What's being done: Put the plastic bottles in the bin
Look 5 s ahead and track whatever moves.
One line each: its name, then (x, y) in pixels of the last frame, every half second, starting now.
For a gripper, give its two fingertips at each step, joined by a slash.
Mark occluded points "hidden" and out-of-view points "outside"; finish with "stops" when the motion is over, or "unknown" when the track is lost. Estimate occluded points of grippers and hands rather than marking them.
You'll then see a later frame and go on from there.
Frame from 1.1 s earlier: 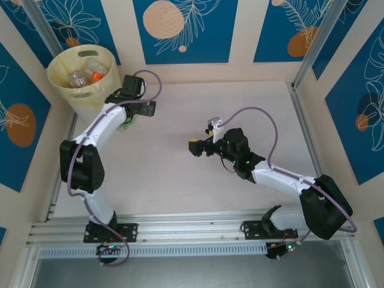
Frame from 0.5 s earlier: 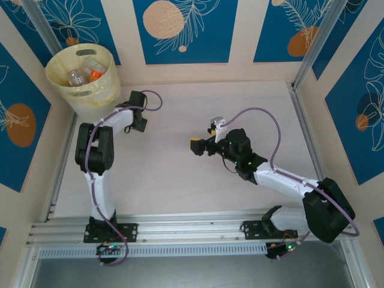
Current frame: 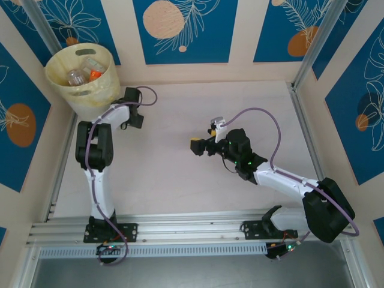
clear bottle with green label: hidden (134, 119) (137, 120) (139, 114) (138, 79) (104, 39) (91, 48) (94, 63) hidden (97, 67) (97, 67)
robot's left gripper: (116, 118)/(135, 124) (135, 121)/(155, 125) (129, 121)/(147, 121) (138, 124)/(147, 123) (140, 84)/(151, 85) (97, 48)/(109, 46) (87, 57)/(101, 52) (78, 69)/(99, 60) (72, 63)/(100, 57) (109, 112)/(133, 111) (104, 147)/(126, 145)
robot's right gripper: (192, 139)/(208, 130) (191, 137)/(208, 128) (190, 137)/(207, 129) (190, 137)/(207, 129) (189, 136)/(206, 127) (188, 136)/(205, 128) (188, 136)/(205, 128) (188, 136)/(206, 128) (192, 135)/(209, 127) (233, 121)/(254, 121) (259, 137)/(279, 142)

